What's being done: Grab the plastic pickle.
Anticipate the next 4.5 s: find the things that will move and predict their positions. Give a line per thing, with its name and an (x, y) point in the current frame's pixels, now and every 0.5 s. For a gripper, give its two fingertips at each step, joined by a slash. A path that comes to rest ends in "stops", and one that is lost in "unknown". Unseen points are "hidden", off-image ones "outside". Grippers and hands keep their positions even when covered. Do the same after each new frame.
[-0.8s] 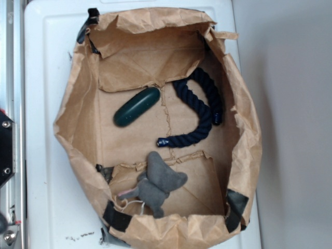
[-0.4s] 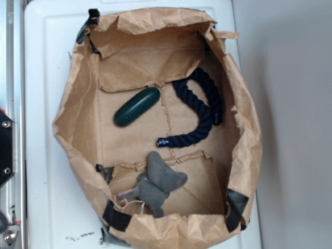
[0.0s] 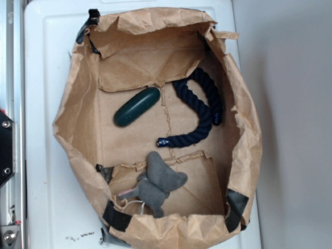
robot's right gripper: outside (66, 176)/outside (117, 126)/(128, 190) (122, 120)/(134, 181) (154, 104)/(167, 157) (150, 85)/(156, 136) (134, 89)/(137, 138) (142, 97)/(146, 142) (155, 101)/(161, 137) (150, 112)/(155, 138)

